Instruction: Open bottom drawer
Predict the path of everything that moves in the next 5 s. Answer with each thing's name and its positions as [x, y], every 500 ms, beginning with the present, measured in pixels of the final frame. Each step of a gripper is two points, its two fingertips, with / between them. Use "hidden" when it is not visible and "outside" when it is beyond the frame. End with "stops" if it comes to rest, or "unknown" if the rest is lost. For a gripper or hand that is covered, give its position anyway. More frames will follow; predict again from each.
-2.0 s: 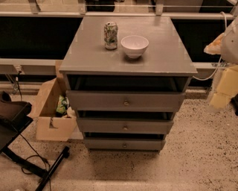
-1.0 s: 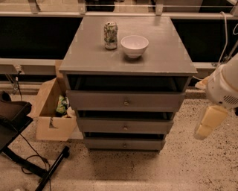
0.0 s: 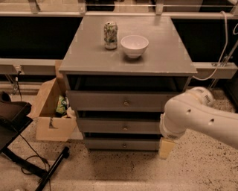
robot gripper with yellow fingers: [163, 158]/[163, 114] [163, 157]/[164, 114] [156, 159]/[158, 119] [144, 162]/[146, 127] [133, 165]/[135, 132] [132, 168]/[133, 138] [132, 169]/[133, 138] [132, 172]/[133, 143] [134, 170]/[135, 143] [137, 167]/[138, 141] [138, 165]/[138, 140]

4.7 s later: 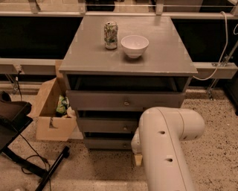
gray drawer with round knob: [125, 142] [125, 142] [125, 142] [125, 142] [125, 142] [125, 142] [124, 144] [124, 145] [124, 145] [124, 145] [124, 149]
robot gripper with yellow fingers: [138, 165]/[138, 140] [138, 164]/[138, 139] [137, 164]/[138, 139] [136, 162]/[137, 138] [135, 160]/[136, 138] [134, 156]/[134, 138] [134, 155]/[135, 142] [135, 159]/[135, 145] [135, 163]/[135, 144] [137, 166]/[137, 146] [137, 167]/[137, 153]

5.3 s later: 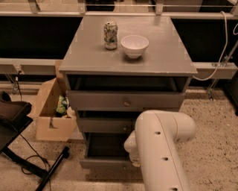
gray drawer with round knob: [124, 152] [124, 153] [124, 154] [124, 154] [124, 154] [124, 156] [124, 159] [124, 160] [124, 162] [124, 163] [124, 165]
robot gripper with yellow fingers: [136, 166]/[136, 159] [137, 170]/[137, 161] [137, 171]/[137, 162] [136, 173]/[136, 161] [135, 180]/[136, 160] [138, 184]/[139, 167] [140, 186]/[140, 174] [140, 186]/[141, 177] [140, 188]/[141, 179] [140, 189]/[141, 182] [141, 190]/[141, 187]

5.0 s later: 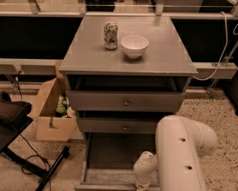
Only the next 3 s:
gray drawer with round knob: [124, 165] [124, 169] [124, 173] stops

